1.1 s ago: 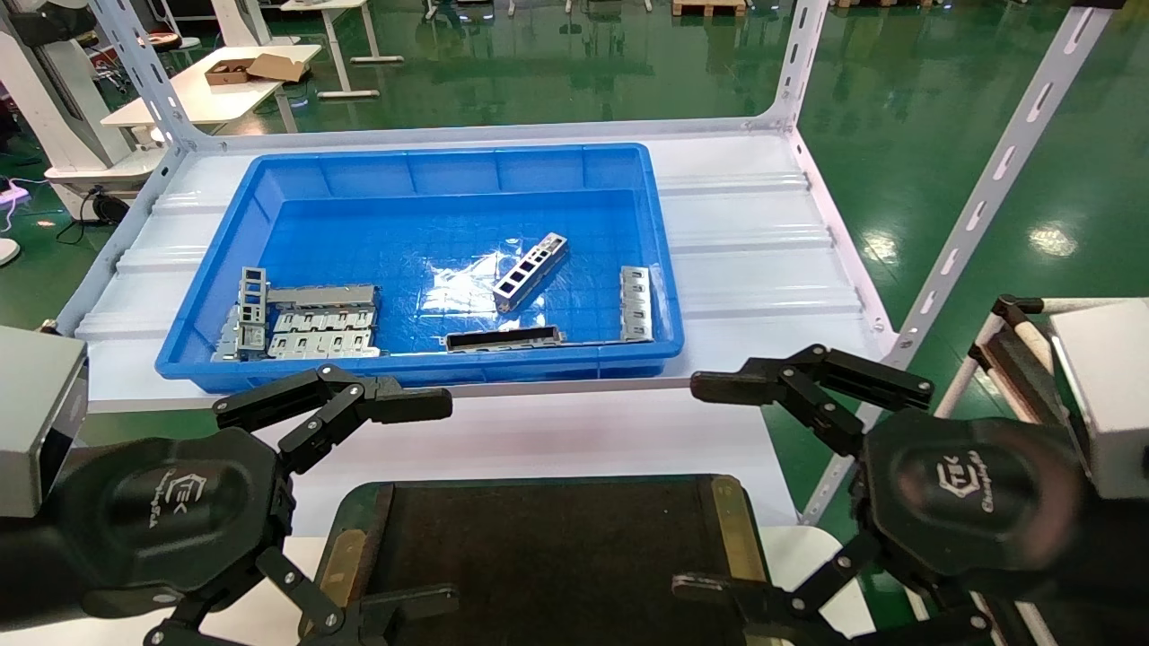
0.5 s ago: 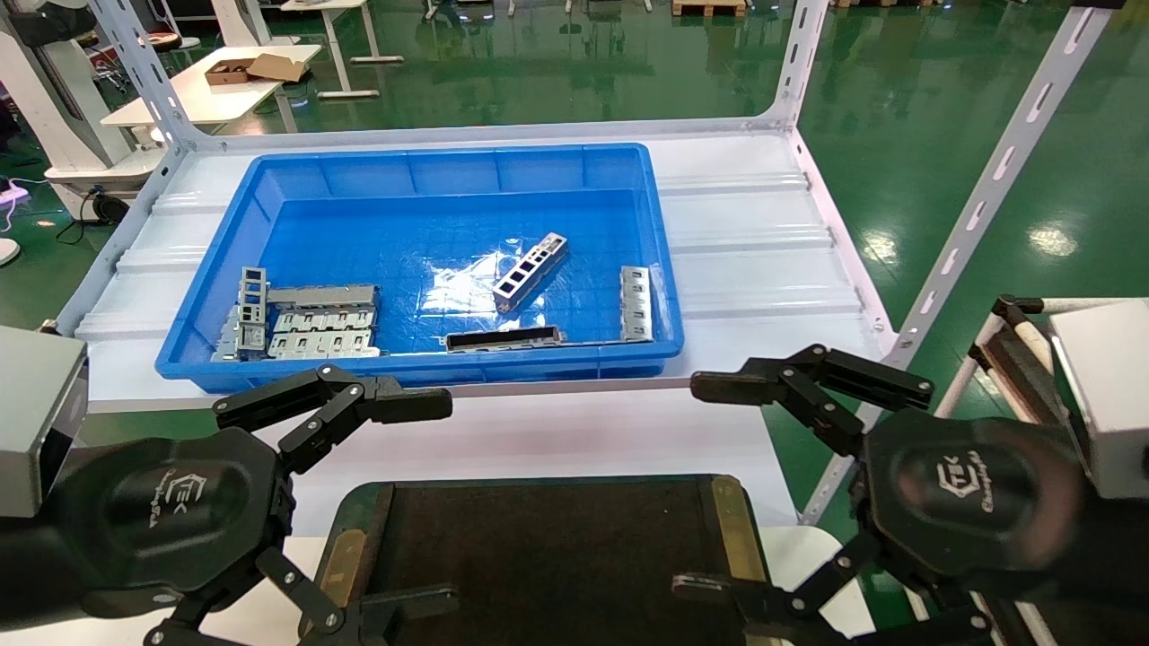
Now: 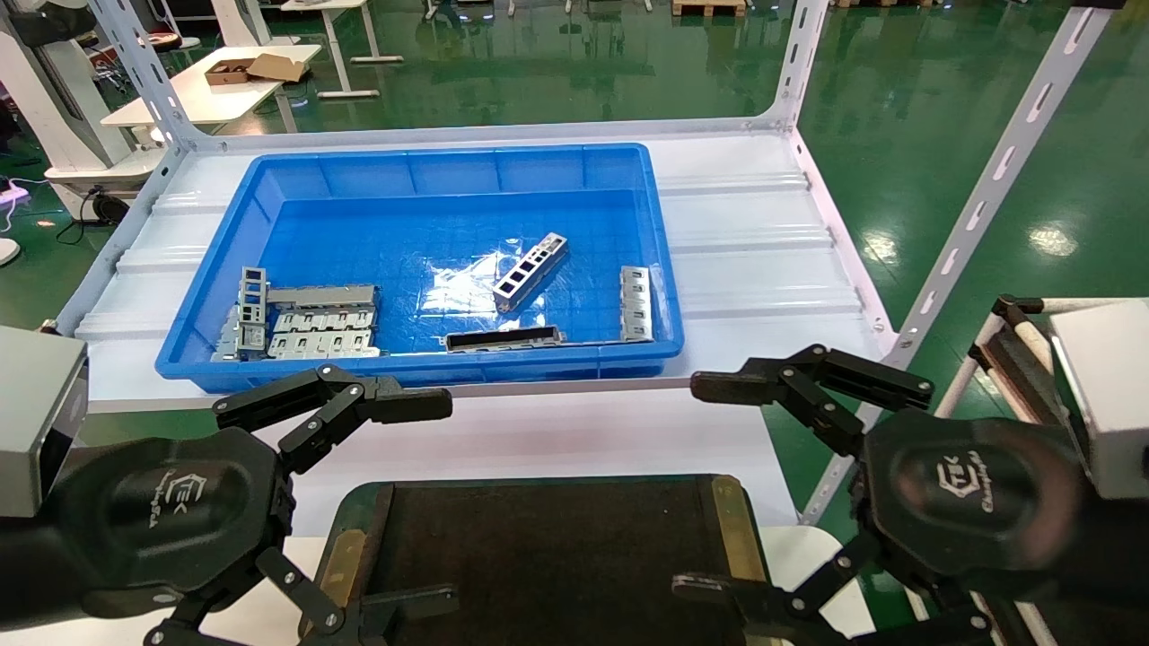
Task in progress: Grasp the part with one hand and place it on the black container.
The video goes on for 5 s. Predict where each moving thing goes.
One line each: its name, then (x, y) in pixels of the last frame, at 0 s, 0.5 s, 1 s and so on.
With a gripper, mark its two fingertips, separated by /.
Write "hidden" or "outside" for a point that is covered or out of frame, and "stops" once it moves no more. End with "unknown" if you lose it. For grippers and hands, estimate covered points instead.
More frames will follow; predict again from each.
perforated metal bracket: (531, 271) (531, 271) (531, 271) (531, 271) (531, 271) (531, 271) (531, 271) (531, 271) (566, 255) (600, 240) (603, 409)
robot's left gripper: (427, 587)/(427, 425) (434, 569)/(430, 415) (499, 438)/(471, 332) (556, 304)/(510, 242) (563, 266)/(515, 221) (546, 268)/(498, 230) (535, 280)/(496, 250) (530, 280)/(511, 266) (540, 243)/(529, 235) (573, 245)/(563, 234) (563, 419)/(556, 401)
robot's right gripper: (690, 585)/(690, 382) (690, 585)/(690, 382) (690, 585)/(690, 382) (690, 585)/(690, 382) (690, 585)/(690, 382) (687, 580)/(688, 385) (669, 550)/(672, 403) (653, 502)/(656, 438) (651, 476)/(651, 462) stops

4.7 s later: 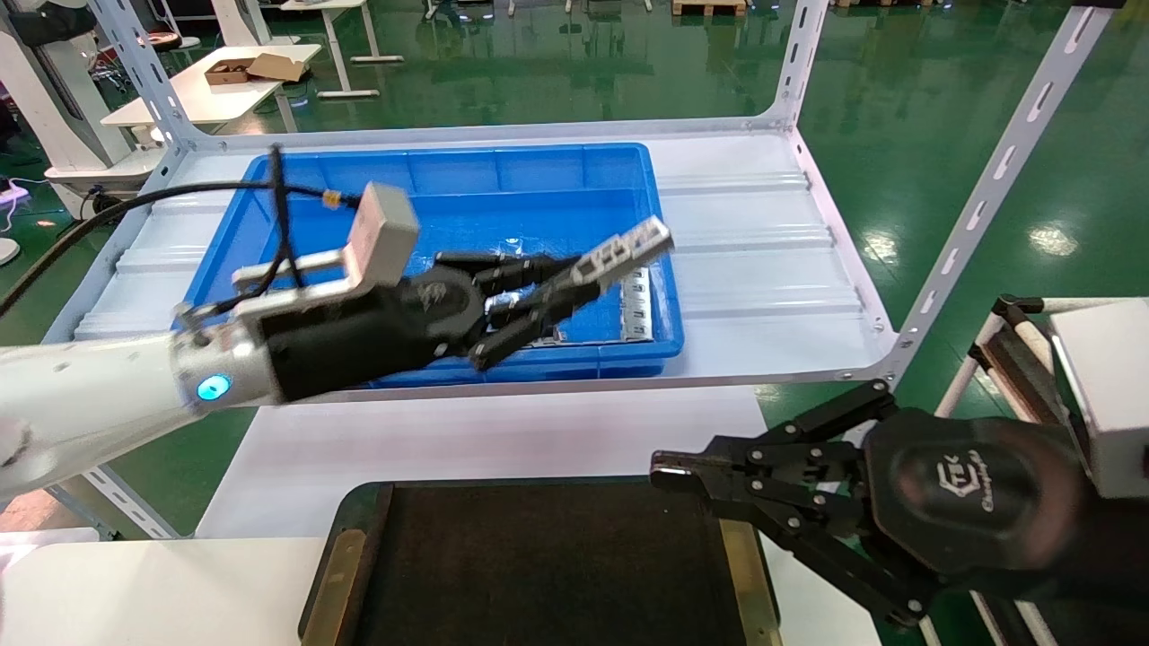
perforated metal bracket: (610, 264) (598, 506) (574, 603) (569, 557) (566, 538) (568, 556) (570, 563) (573, 570) stops
robot's left gripper: (574, 295)/(566, 281) (561, 520)/(554, 500) (564, 614)/(554, 600) (564, 563)/(552, 559) (566, 551)/(554, 551) (569, 570)/(557, 571) (568, 584)/(555, 585) (580, 570)/(558, 571) (594, 542)/(549, 530) (576, 596)/(526, 539) outside/(481, 589)
robot's right gripper: (651, 474)/(651, 464) (651, 474)/(651, 464) (650, 474)/(651, 464) (650, 474)/(651, 464) (650, 474)/(651, 464) (650, 474)/(651, 464) (651, 474)/(651, 463) (651, 491)/(653, 448) (663, 536)/(666, 412) (683, 575)/(685, 388) (690, 585)/(690, 382)

